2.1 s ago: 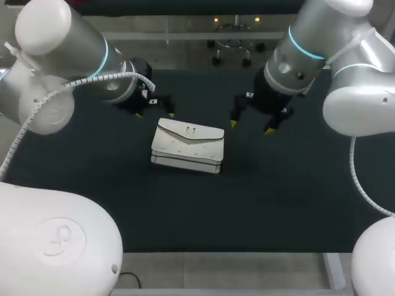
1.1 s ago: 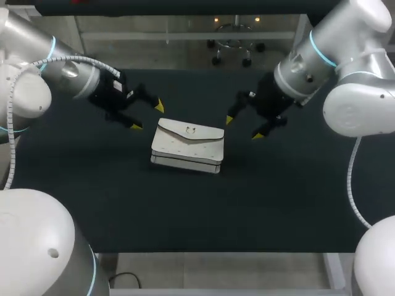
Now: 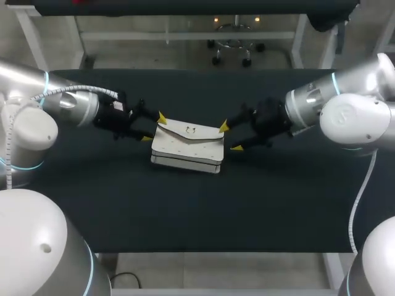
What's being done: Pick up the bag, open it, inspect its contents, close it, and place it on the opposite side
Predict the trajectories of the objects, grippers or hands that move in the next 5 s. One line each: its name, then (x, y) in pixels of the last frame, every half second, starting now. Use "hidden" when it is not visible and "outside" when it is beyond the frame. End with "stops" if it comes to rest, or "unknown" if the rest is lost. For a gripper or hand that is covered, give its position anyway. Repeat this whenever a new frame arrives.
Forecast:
robot's left gripper: (155, 128) (157, 127) (160, 128) (158, 130) (158, 129) (159, 130) (160, 133) (161, 132) (163, 129) (162, 133) (162, 129)
robot's right gripper: (231, 139) (226, 141) (222, 137) stops

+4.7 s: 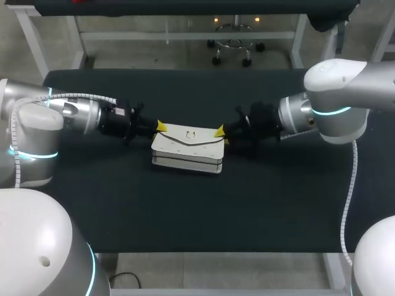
white handbag: (188, 148) (190, 150) (190, 150) (190, 150) (189, 150) (188, 150) (189, 150) (196, 152) (203, 148) (210, 144) (239, 129)
robot's left gripper: (161, 131) (161, 128) (148, 126) (137, 129) (130, 128) (127, 128) (125, 128) (120, 127) (118, 121) (107, 116) (89, 108)
robot's right gripper: (220, 138) (223, 137) (231, 141) (230, 150) (226, 150) (223, 152) (223, 152) (229, 149) (232, 146) (242, 138) (270, 122)

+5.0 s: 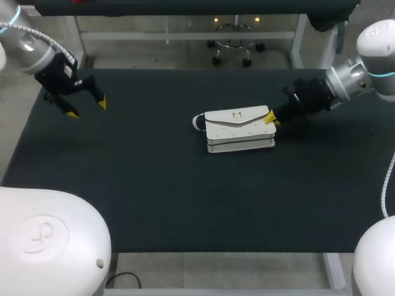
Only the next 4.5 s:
white handbag: (239, 129) (273, 117) (282, 115) (310, 102) (333, 93) (347, 90) stops
robot's left gripper: (89, 108) (74, 102) (70, 97) (58, 90) (50, 87) (47, 86) (49, 86) (49, 85) (46, 84) (42, 82)
robot's right gripper: (270, 122) (304, 112) (313, 108) (336, 96) (363, 88) (381, 86) (379, 89) (384, 92) outside (394, 80)

